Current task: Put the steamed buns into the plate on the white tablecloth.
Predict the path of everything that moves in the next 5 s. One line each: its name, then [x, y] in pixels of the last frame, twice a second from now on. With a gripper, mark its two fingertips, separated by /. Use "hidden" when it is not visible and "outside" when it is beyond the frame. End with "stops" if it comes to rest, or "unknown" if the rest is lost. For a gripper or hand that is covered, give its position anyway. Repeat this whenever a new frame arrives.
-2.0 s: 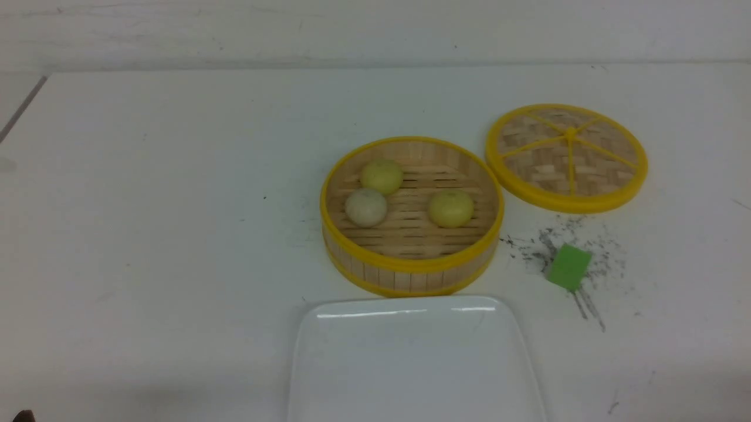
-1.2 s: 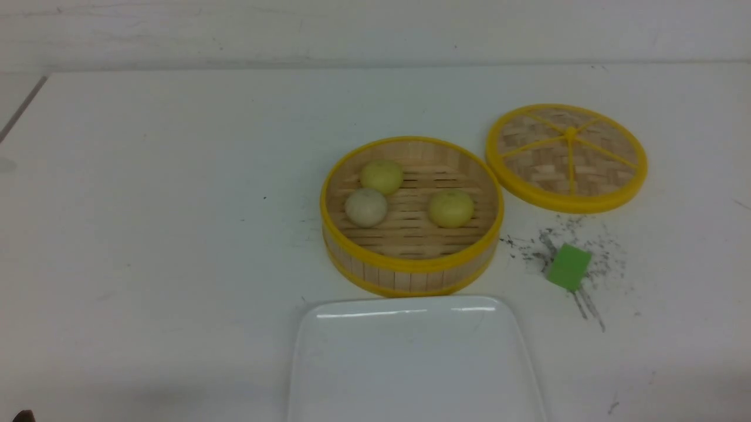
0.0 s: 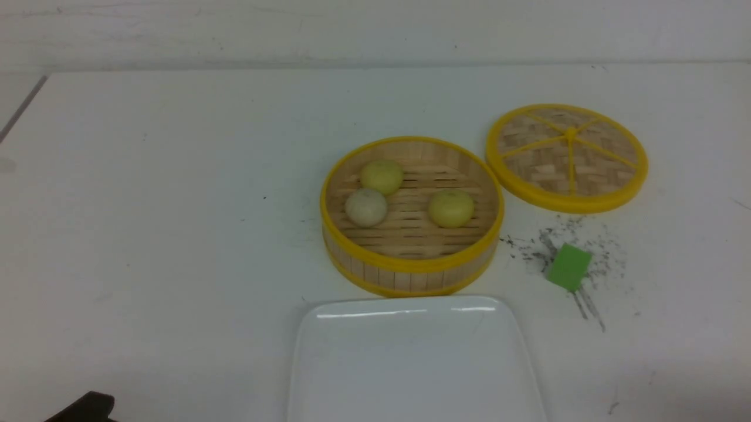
yellow steamed bun: [451, 207] [451, 207] [451, 207] [451, 207] [451, 209] [482, 190] [505, 316] [476, 363] [465, 382] stops
robot's left gripper: outside/[97, 402] [58, 364]/[58, 364] outside outside outside outside outside outside/[128, 416] [152, 330]/[184, 316] [315, 249]/[354, 245] [358, 177]/[397, 178]
robot's right gripper: outside outside [660, 297]/[665, 298] [465, 198]/[493, 198] [438, 196]/[474, 183] [462, 191]/[464, 191] [493, 305]/[495, 305] [434, 384]/[467, 367] [603, 309]/[604, 308] outside outside

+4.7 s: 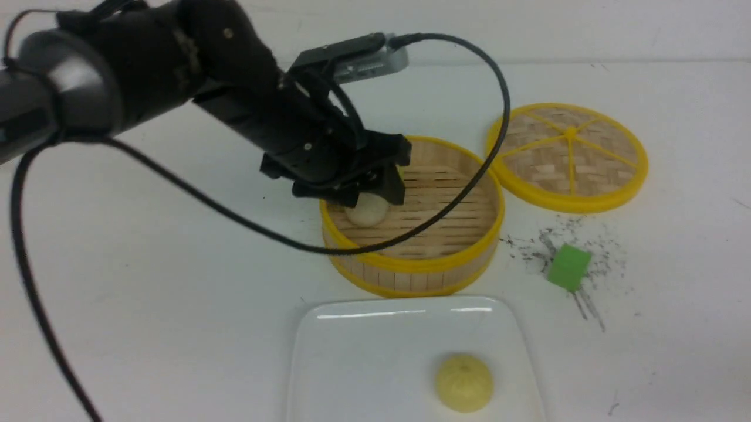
white steamed bun: [366, 206] [366, 207] [360, 189] [341, 162] [358, 352] [368, 363] [368, 368] stops
yellow steamed bun: [381, 177] [381, 177] [381, 177] [381, 177] [381, 177] hidden hidden [381, 177] [380, 178] [379, 178] [397, 98]
robot's left gripper: [360, 201]/[402, 199] [354, 188]/[392, 190] [367, 197]/[370, 197] [319, 139]/[322, 139] [362, 343]/[369, 345] [350, 335]/[393, 344] [357, 148]/[401, 145] [383, 170]/[419, 173] [371, 173]/[406, 179] [381, 191]/[386, 192] [405, 22]/[407, 22]
robot's right gripper: outside outside outside [750, 389]/outside [745, 394]/[750, 390] [743, 396]/[750, 391] stops

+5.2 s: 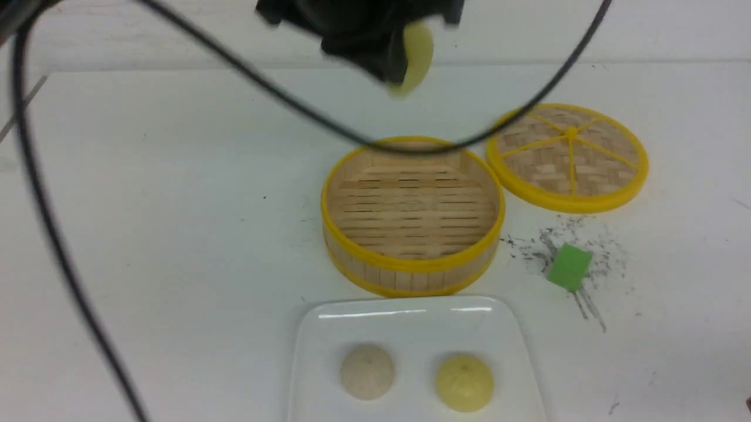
yellow steamed bun: [406, 57] [372, 420] hidden hidden hidden hidden hidden hidden hidden hidden hidden
robot's left gripper: [395, 74]/[397, 74] outside outside [397, 347]/[424, 360] [419, 319]/[419, 319] [419, 321]/[420, 321] [418, 320]/[420, 320] [417, 319]/[420, 320] [357, 268]/[360, 269] [192, 188]/[197, 190] outside
robot's right gripper: [738, 399]/outside [737, 398]/outside [736, 399]/outside outside outside outside outside outside outside outside outside

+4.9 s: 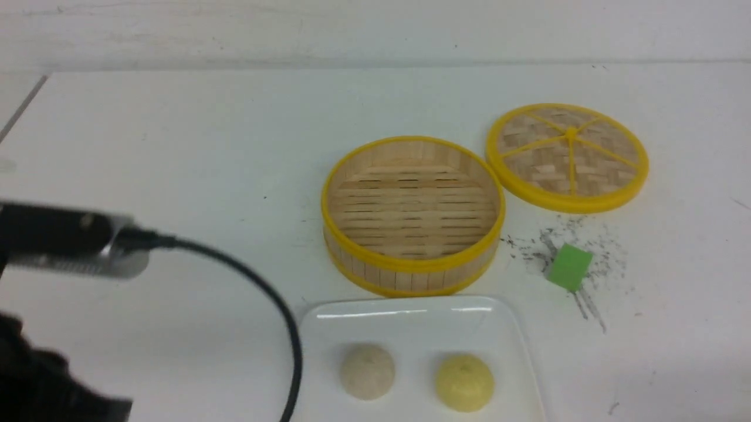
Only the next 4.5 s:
robot's left gripper: [70, 391]/[75, 392] outside outside [159, 340]/[162, 340] [158, 326]/[162, 327] [115, 350]/[121, 351] outside outside outside outside

